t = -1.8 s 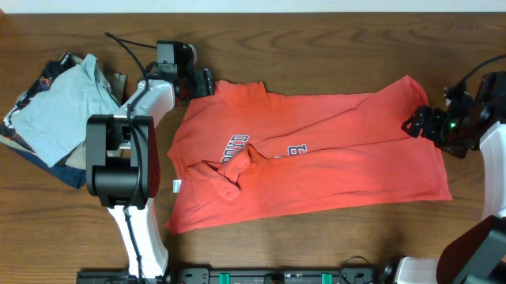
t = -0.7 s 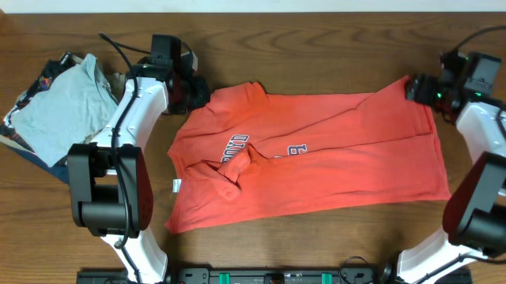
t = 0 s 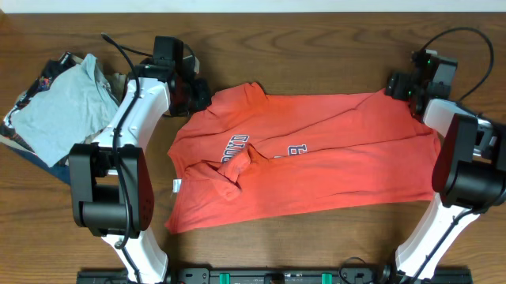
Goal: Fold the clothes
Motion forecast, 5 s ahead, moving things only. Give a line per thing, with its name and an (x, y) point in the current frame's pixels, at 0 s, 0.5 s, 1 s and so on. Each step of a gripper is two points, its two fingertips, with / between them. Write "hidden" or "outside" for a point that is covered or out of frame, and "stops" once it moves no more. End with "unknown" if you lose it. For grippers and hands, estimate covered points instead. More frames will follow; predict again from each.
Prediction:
red t-shirt: (303, 156) (303, 156) (303, 156) (302, 160) (300, 174) (301, 180) stops
robot's left gripper: (209, 101)/(209, 101) (209, 101)/(209, 101) (208, 107)/(209, 107) (200, 114)/(200, 114) (191, 145)/(192, 145) (189, 172)/(190, 172) (181, 186)/(189, 184) (181, 160)/(197, 155) (209, 157)/(228, 155) (228, 165)/(246, 166) (238, 172)/(238, 172)
robot's right gripper: (390, 78)/(417, 82) (408, 85)/(408, 85) (415, 92)/(415, 92) (430, 110)/(430, 110) (439, 147)/(439, 147) (440, 161)/(443, 162) (433, 161)/(444, 165) (414, 174)/(425, 179) stops

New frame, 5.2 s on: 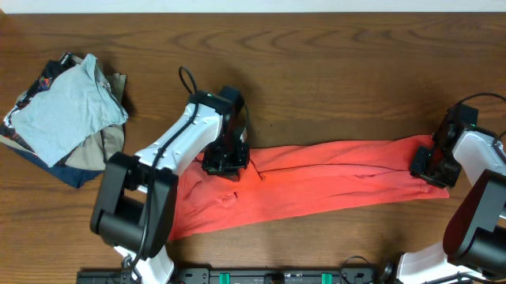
red t-shirt: (300, 182) (300, 182) (300, 182) (300, 182) (300, 182) (300, 182) (300, 182) (300, 182) (300, 182) (302, 165) (299, 157)
robot's left gripper: (239, 179)/(240, 179) (238, 173)/(254, 177) (236, 152)/(255, 156) (244, 161)/(245, 161) (255, 177)/(256, 177) (278, 186)/(279, 186) (257, 176)/(269, 179) (198, 166)/(211, 162) (197, 191)/(209, 187) (206, 151)/(221, 144) (195, 149)/(209, 141)
robot's right gripper: (416, 176)/(428, 182) (416, 176)/(428, 182) (416, 176)/(428, 182) (416, 176)/(428, 182) (415, 176)/(428, 182) (415, 177)/(428, 182) (413, 179)/(428, 186) (406, 162)/(428, 170) (395, 173)/(413, 180) (400, 142)/(419, 150) (400, 136)/(423, 146)

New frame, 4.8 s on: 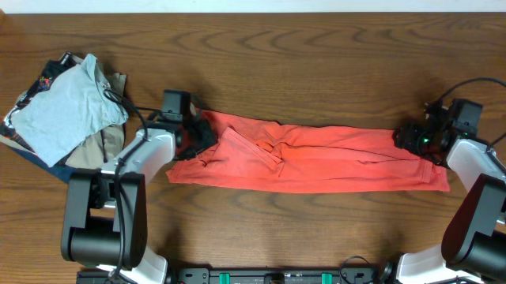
red t-shirt: (300, 157) (299, 156) (299, 156) (299, 156) (300, 155) (284, 155) (269, 155) stops
robot's left gripper: (203, 143)/(216, 135) (184, 143)/(200, 135) (182, 150)/(198, 141) (182, 150)/(198, 141) (180, 150)/(197, 141) (180, 151)/(197, 142) (180, 154)/(197, 144) (180, 154)/(197, 144) (180, 154)/(197, 144) (178, 157)/(203, 150) (174, 147)/(200, 145)
robot's right gripper: (394, 135)/(413, 144) (411, 147)/(439, 155) (425, 157)/(453, 166) (422, 160)/(436, 164) (427, 157)/(427, 157) (390, 144)/(390, 144) (331, 147)/(331, 147) (310, 148)/(312, 147) (304, 148)/(313, 147) (326, 145)/(340, 144) (334, 144)/(349, 144)

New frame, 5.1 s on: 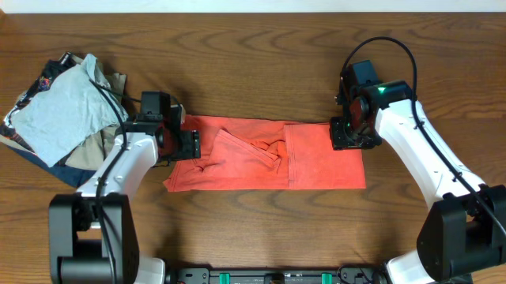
red t-shirt: (266, 155) (266, 155) (259, 157) (240, 156) (257, 157) (271, 157) (272, 157) (274, 157) (274, 157) (274, 157) (277, 159)
robot's left gripper: (173, 147)/(199, 146) (190, 152)/(204, 152) (186, 157)/(187, 157) (168, 139)/(169, 139) (261, 143)/(262, 143) (291, 152)/(292, 152) (305, 158)/(319, 161) (252, 125)/(270, 124) (221, 123)/(242, 118) (223, 130)/(244, 125) (224, 130)/(245, 126)
robot's right gripper: (334, 144)/(350, 144) (334, 145)/(350, 144) (345, 143)/(361, 144) (366, 142)/(381, 144) (366, 145)/(382, 147) (366, 147)/(383, 149) (366, 147)/(383, 149) (339, 145)/(354, 145) (295, 161)/(306, 157) (278, 195)/(291, 187) (307, 192)/(307, 192)

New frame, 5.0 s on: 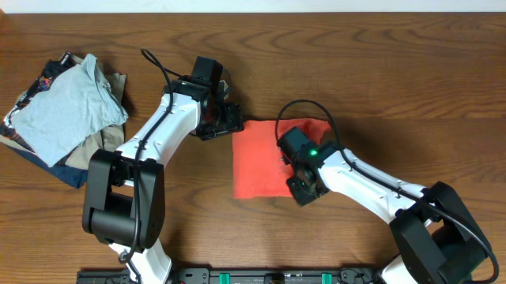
red t-shirt: (277, 159) (281, 158) (282, 158) (284, 158) (267, 151) (173, 113) (87, 97) (74, 98) (71, 100) stops
robot's left gripper: (224, 130)/(245, 126) (224, 132)/(245, 127) (221, 133)/(248, 128) (238, 134)/(260, 130) (245, 138)/(246, 137) (147, 89)/(149, 88) (13, 94)/(15, 93) (1, 119)/(30, 92) (96, 83)/(131, 68) (166, 155)/(204, 151) (142, 163)/(185, 165)
robot's right gripper: (307, 192)/(307, 192) (338, 160)/(345, 159) (337, 173)/(353, 172) (335, 176)/(351, 174) (337, 175)/(353, 174) (346, 173)/(361, 172) (346, 172)/(361, 172) (345, 173)/(362, 172) (326, 147)/(360, 153) (363, 159)/(397, 174) (378, 154)/(418, 164)

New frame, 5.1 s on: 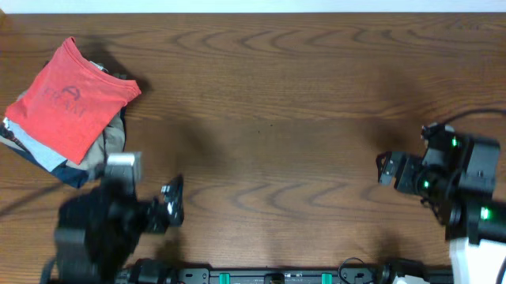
robot's left gripper: (134, 176)/(179, 180) (119, 201)/(166, 209) (119, 201)/(166, 209) (119, 201)/(166, 208) (119, 201)/(167, 208) (119, 201)/(167, 208) (119, 201)/(167, 208) (119, 201)/(167, 208) (119, 201)/(167, 208) (111, 203)/(159, 203) (122, 171)/(165, 169)
robot's right gripper: (379, 158)/(419, 167) (378, 166)/(418, 174) (376, 171)/(416, 180) (364, 158)/(409, 148) (355, 162)/(400, 150) (363, 161)/(408, 156) (375, 156)/(419, 159) stops

